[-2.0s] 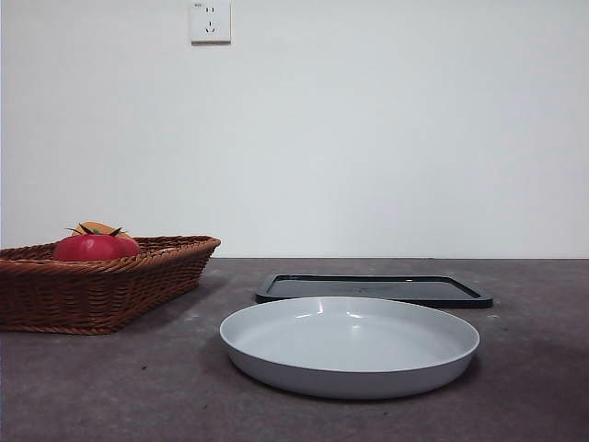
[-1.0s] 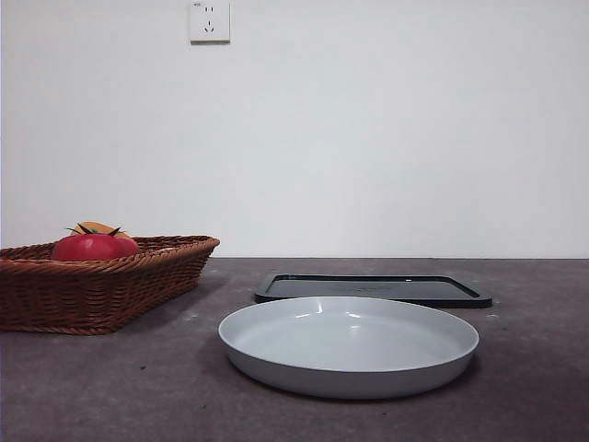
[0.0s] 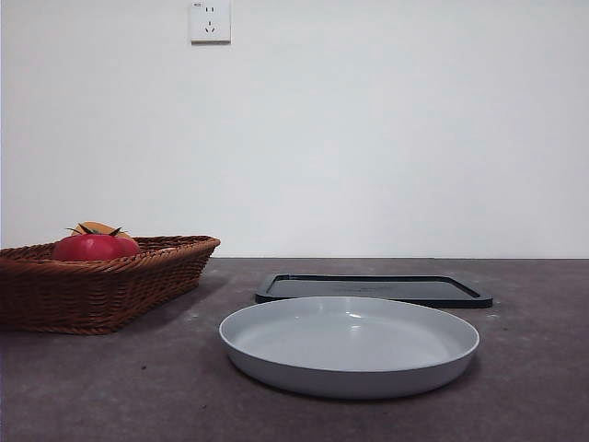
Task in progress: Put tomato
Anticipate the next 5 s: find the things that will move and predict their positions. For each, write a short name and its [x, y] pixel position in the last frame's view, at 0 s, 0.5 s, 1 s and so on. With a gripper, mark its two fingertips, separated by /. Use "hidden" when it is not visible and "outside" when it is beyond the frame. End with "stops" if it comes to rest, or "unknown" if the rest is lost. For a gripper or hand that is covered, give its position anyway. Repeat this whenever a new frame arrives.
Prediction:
red tomato: [97, 271] [97, 271] [97, 271] [97, 271] [97, 271] [97, 271] [97, 271] [97, 271] [97, 271] [97, 271] [128, 222]
left gripper: outside outside outside outside [56, 44]/[0, 70] [97, 110]/[33, 131] [127, 187]/[65, 196] [135, 227]/[76, 231] [135, 250]/[74, 250] [132, 261]/[74, 259] [160, 208]/[104, 213]

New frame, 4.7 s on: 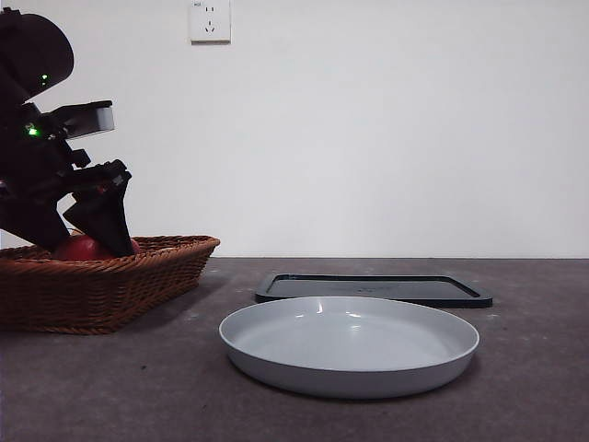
red tomato: [98, 271] [156, 178] [228, 148] [307, 234] [340, 298] [348, 303] stops
left gripper: [131, 261]/[76, 259] [186, 162]/[128, 172] [259, 127]/[197, 145] [341, 216]/[278, 226] [376, 284]/[312, 283] [386, 286]/[317, 285] [380, 236]/[301, 246] [281, 88]/[212, 110] [79, 47]/[27, 23] [22, 40]/[0, 18] [22, 40]/[0, 18]

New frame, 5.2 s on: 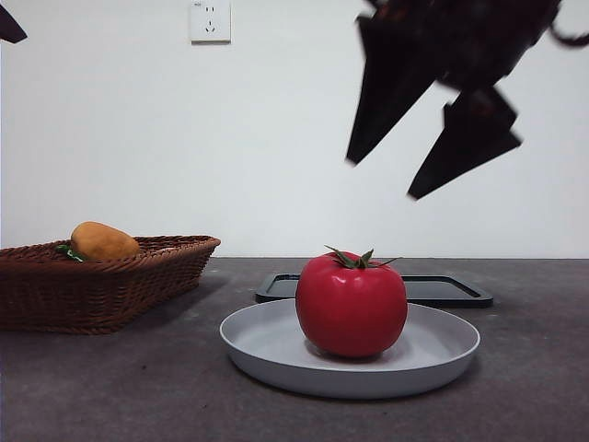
red tomato: [352, 305] [352, 305] [351, 301] [329, 201] [358, 184] [371, 236] [368, 257] [367, 262] stops
right gripper: [351, 162]/[411, 196] [309, 251]/[381, 262] [303, 314]/[383, 302] [289, 212]/[361, 206] [326, 193]/[388, 187] [341, 246]/[398, 238] [337, 267]/[395, 260] [349, 185]/[412, 193] [374, 85]/[442, 104] outside outside

